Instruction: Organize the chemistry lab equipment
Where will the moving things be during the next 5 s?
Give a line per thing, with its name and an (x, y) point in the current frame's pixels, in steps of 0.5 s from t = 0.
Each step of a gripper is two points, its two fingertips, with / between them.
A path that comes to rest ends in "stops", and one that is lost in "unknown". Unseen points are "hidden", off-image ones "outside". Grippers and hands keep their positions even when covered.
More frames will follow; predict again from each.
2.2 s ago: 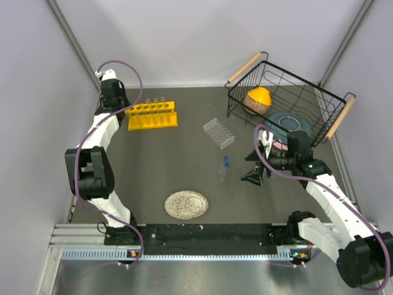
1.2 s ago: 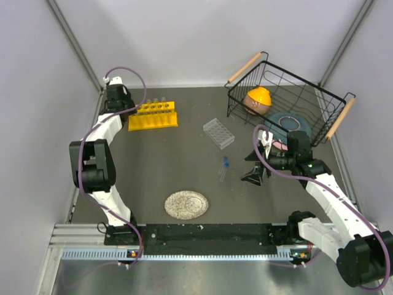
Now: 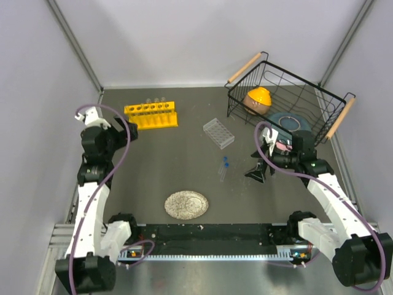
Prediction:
robot's left gripper: (117, 134)/(135, 125) (171, 155)/(186, 157) (204, 166)/(211, 169) (217, 168)/(222, 170) (220, 168)/(224, 170) (218, 168)/(223, 169) (219, 166)/(223, 167) (218, 168)/(222, 169) (218, 168)/(220, 169) (217, 168)/(219, 168) (212, 166)/(213, 166)

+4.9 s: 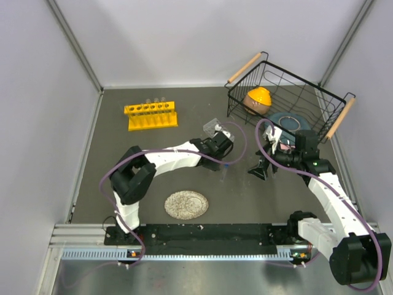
blue-capped test tube: hidden (217, 162) (234, 166) (240, 167) (241, 166) (242, 166) (241, 167) (240, 168) (243, 157) (236, 126) (219, 119)
robot's left gripper: (212, 166)/(214, 167) (213, 168)/(215, 168) (230, 171)/(232, 172) (235, 171)/(236, 172) (236, 171)/(238, 172) (237, 172)/(238, 173) (233, 169)/(241, 176) (218, 163)/(234, 174) (180, 167)/(201, 174) (166, 175)/(186, 178) (160, 177)/(180, 179)
robot's right gripper: (247, 170)/(256, 153) (246, 171)/(254, 155) (243, 171)/(248, 158) (241, 165)/(246, 157) (242, 161)/(244, 159) (242, 161)/(243, 159) (242, 160)/(242, 160) (243, 159)/(243, 158) (247, 147)/(248, 147) (232, 125)/(233, 124) (211, 115)/(212, 114)

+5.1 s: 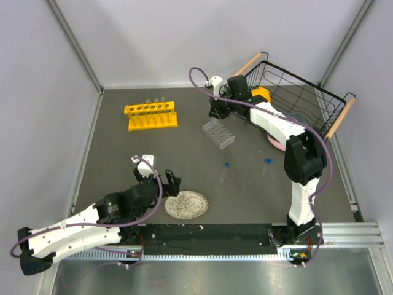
blue-capped test tube: (216, 118) (212, 119) (210, 120) (209, 122) stops
robot's left gripper: (159, 177)/(179, 178) (157, 177)/(177, 178) (157, 177)/(177, 178) (157, 177)/(178, 178) (162, 177)/(182, 179) (174, 179)/(192, 182) (186, 178)/(205, 181) (204, 175)/(219, 178) (215, 174)/(224, 177) (219, 173)/(226, 175) (219, 174)/(223, 175)
robot's right gripper: (210, 115)/(210, 114) (205, 118)/(206, 118) (205, 117)/(205, 116) (205, 121)/(206, 120) (205, 129)/(209, 124) (205, 124)/(214, 112) (223, 143)/(232, 126) (240, 158)/(249, 143) (243, 155)/(253, 141) stops

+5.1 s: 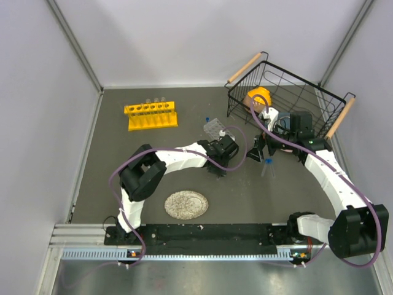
blue-capped test tube: (221, 171) (218, 171) (217, 168) (224, 163) (229, 163) (229, 163) (228, 163) (231, 163) (226, 146) (220, 128) (215, 120)
robot's left gripper: (219, 174)/(222, 175) (215, 174)/(216, 175) (212, 172)/(213, 173) (224, 168)/(225, 168) (227, 170)/(228, 170) (226, 168)/(227, 169) (225, 167)/(228, 169) (196, 156)/(212, 163) (161, 171)/(179, 174) (156, 175)/(175, 176) (155, 174)/(174, 175)
robot's right gripper: (244, 154)/(255, 140) (244, 154)/(254, 140) (243, 155)/(251, 142) (231, 163)/(234, 154) (228, 159)/(230, 156) (228, 159)/(228, 157) (227, 159)/(227, 159) (230, 158)/(230, 157) (223, 128)/(224, 127) (213, 117)/(214, 116) (209, 119)/(210, 119)

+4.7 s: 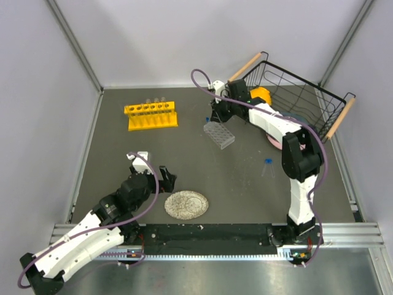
blue-capped test tube: (217, 120) (214, 121) (212, 123) (211, 126) stops
blue-capped test tube: (272, 168) (272, 168) (272, 168) (272, 168) (272, 168) (272, 168) (272, 168) (271, 168) (268, 168) (266, 168) (254, 168)
blue-capped test tube: (265, 168) (265, 168) (265, 168) (265, 168) (265, 168) (265, 168) (265, 168) (265, 168) (260, 168) (256, 168) (257, 169)
robot's left gripper: (156, 175)/(175, 175) (155, 174)/(174, 175) (155, 174)/(174, 175) (156, 174)/(174, 175) (161, 176)/(178, 176) (165, 178)/(179, 177) (167, 181)/(181, 180) (168, 183)/(182, 182) (169, 183)/(182, 182) (172, 183)/(186, 182) (187, 183)/(199, 182)
robot's right gripper: (211, 120)/(212, 119) (208, 121)/(209, 120) (208, 124)/(209, 123) (208, 130)/(214, 125) (217, 134)/(228, 119) (249, 163)/(261, 148) (268, 169)/(275, 163) (269, 172)/(275, 168) (271, 172)/(273, 171) (269, 172)/(271, 172) (255, 170)/(256, 169)

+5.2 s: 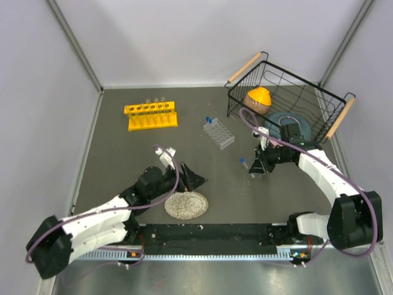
blue-capped test tube: (248, 168) (243, 170) (243, 172) (241, 172) (222, 154) (209, 132) hidden hidden hidden hidden hidden
robot's left gripper: (197, 179)/(207, 179) (225, 165)/(232, 168) (237, 161)/(241, 162) (241, 166)/(242, 166) (219, 149)/(219, 149) (205, 121)/(205, 121) (207, 119)/(207, 119) (211, 122)/(211, 122) (213, 124)/(213, 124) (215, 127)/(216, 127) (212, 127)/(219, 129)
robot's right gripper: (249, 171)/(250, 170) (244, 173)/(245, 172) (243, 175)/(243, 174) (243, 175)/(243, 174) (247, 179)/(254, 163) (252, 177)/(262, 160) stops

